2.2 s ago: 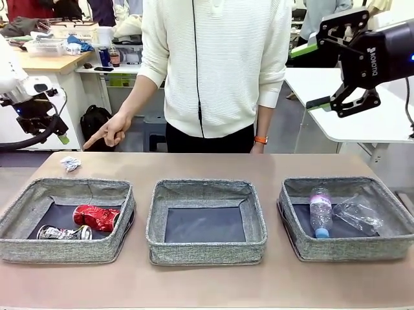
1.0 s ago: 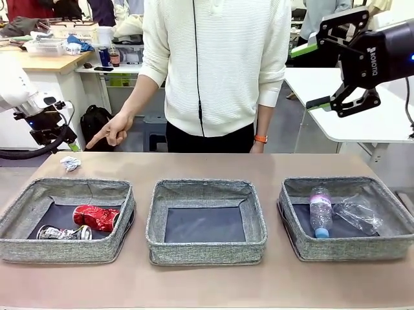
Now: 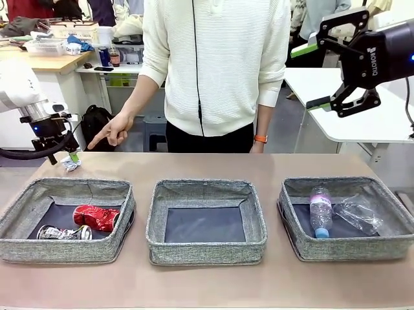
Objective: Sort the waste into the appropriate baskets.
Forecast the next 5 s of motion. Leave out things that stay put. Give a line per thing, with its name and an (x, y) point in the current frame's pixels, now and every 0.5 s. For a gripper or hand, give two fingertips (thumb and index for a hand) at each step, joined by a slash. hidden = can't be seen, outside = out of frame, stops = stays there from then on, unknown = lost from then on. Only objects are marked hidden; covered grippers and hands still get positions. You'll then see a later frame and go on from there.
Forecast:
crumpled white tissue: (71, 163) (70, 163) (69, 162) (68, 161) (59, 132) (73, 122) (82, 130) (94, 125) (159, 117) (203, 118) (231, 114)
hand on the left: (120, 141)/(88, 148) (119, 141)/(88, 147) (119, 140)/(88, 147) (119, 140)/(88, 147) (119, 138)/(91, 145) (149, 145)/(148, 149) (149, 157)/(145, 164) (148, 159)/(144, 167) (157, 160)/(153, 168) (164, 160)/(160, 167) (168, 159)/(164, 167)
hand on the right: (250, 161)/(253, 170) (250, 161)/(253, 170) (250, 161)/(253, 170) (250, 161)/(253, 170) (248, 160)/(252, 169) (243, 159)/(246, 168) (234, 157)/(237, 166) (232, 158)/(235, 167) (239, 160)/(242, 169) (243, 161)/(246, 170) (246, 162)/(249, 171)
robot's left gripper: (73, 164)/(53, 166) (67, 167)/(62, 168) (67, 167)/(62, 168) (66, 167)/(64, 168) (57, 148)/(55, 148) (73, 127)/(70, 129) (88, 139)/(86, 140) (91, 135)/(89, 137) (159, 120)/(156, 122) (212, 125)/(208, 126) (229, 121)/(225, 121)
robot's right gripper: (305, 105)/(293, 56) (305, 105)/(293, 56) (305, 105)/(293, 56) (305, 105)/(293, 56) (305, 105)/(293, 56) (305, 105)/(293, 56) (305, 105)/(293, 56) (306, 104)/(294, 56) (369, 103)/(365, 52) (397, 100)/(398, 47) (392, 101)/(393, 47)

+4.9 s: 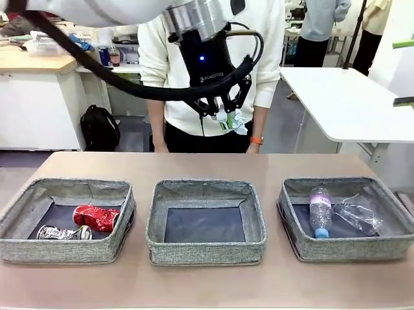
crumpled white tissue: (231, 121) (234, 88) (236, 56) (218, 55) (200, 53) (200, 53) (200, 53) (200, 53) (200, 53) (200, 54) (196, 82)
hand on the left: (168, 159)/(164, 167) (168, 159)/(164, 167) (168, 160)/(164, 167) (168, 160)/(164, 167) (168, 160)/(164, 167) (176, 148)/(174, 155) (192, 142)/(188, 154) (201, 144)/(194, 161) stops
robot's left gripper: (230, 126)/(226, 127) (227, 101)/(222, 101) (235, 69)/(230, 69) (203, 64)/(198, 64) (199, 64)/(194, 64) (199, 65)/(195, 65) (199, 65)/(195, 65) (199, 65)/(195, 65) (199, 65)/(195, 65) (199, 65)/(195, 65) (195, 83)/(191, 83)

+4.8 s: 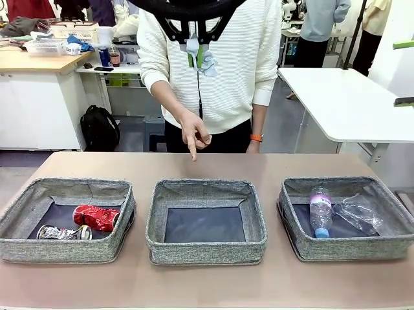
crumpled white tissue: (200, 56) (190, 123) (180, 190) (187, 199) (190, 202) (195, 226) stops
hand on the left: (202, 145)/(195, 160) (201, 145)/(194, 160) (201, 145)/(193, 160) (201, 145)/(193, 160) (201, 145)/(193, 160) (200, 145)/(193, 160) (197, 143)/(190, 159) (177, 145)/(172, 157) (161, 152)/(157, 160) (152, 158)/(149, 166) (158, 159)/(155, 167)
hand on the right: (246, 160)/(249, 169) (246, 160)/(249, 169) (246, 160)/(249, 169) (246, 160)/(249, 169) (245, 160)/(248, 169) (245, 160)/(248, 169) (243, 160)/(246, 169) (235, 158)/(239, 167) (232, 158)/(235, 167) (233, 160)/(236, 169) (236, 160)/(239, 169)
robot's left gripper: (199, 68)/(194, 68) (186, 124)/(181, 124) (179, 193)/(175, 193) (186, 204)/(182, 203) (193, 201)/(176, 201) (202, 197)/(169, 198) (203, 197)/(169, 198) (207, 190)/(172, 193) (172, 83)/(143, 116) outside/(44, 39) (25, 39)/(38, 95)
robot's right gripper: (393, 101)/(394, 48) (393, 101)/(394, 48) (393, 101)/(394, 47) (393, 101)/(394, 47) (393, 101)/(394, 47) (393, 101)/(394, 47) (393, 101)/(394, 47) (388, 103)/(388, 50) (345, 107)/(340, 56) (355, 97)/(358, 41) (382, 81)/(396, 19)

